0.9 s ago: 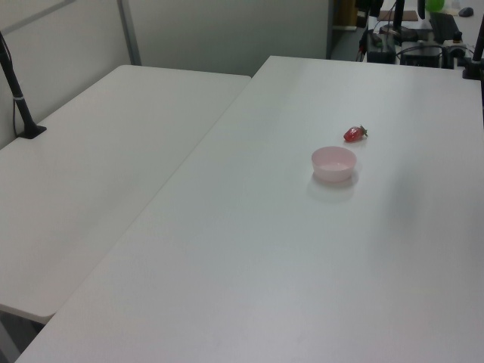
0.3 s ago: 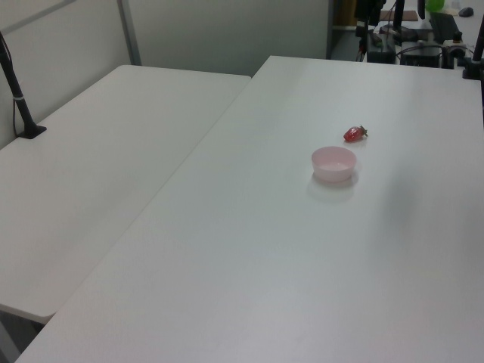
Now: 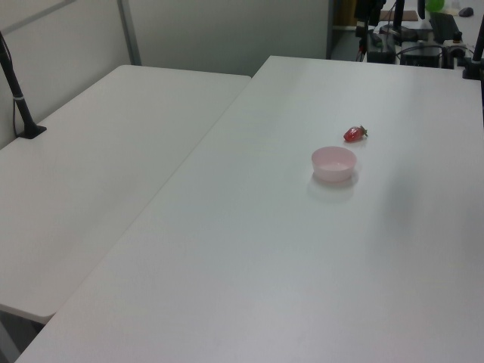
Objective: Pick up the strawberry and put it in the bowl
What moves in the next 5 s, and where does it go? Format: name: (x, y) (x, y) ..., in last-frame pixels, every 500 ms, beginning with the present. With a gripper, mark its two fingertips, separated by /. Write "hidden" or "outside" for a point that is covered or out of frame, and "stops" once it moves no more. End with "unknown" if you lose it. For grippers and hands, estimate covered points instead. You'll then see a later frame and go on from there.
red strawberry: (355, 135) (355, 135) (355, 135) (355, 135) (355, 135) (356, 136) (358, 135) (355, 125) (342, 138) (334, 159) (332, 164)
gripper: (372, 26)/(360, 37) (367, 28)/(359, 40) (363, 53)/(367, 68) (361, 107)/(368, 121) (352, 125)/(357, 141) (347, 134)/(348, 144) (348, 134)/(349, 140) (345, 123)/(346, 129) (328, 136)/(328, 142) (324, 153)/(324, 161) (322, 127)/(318, 142)

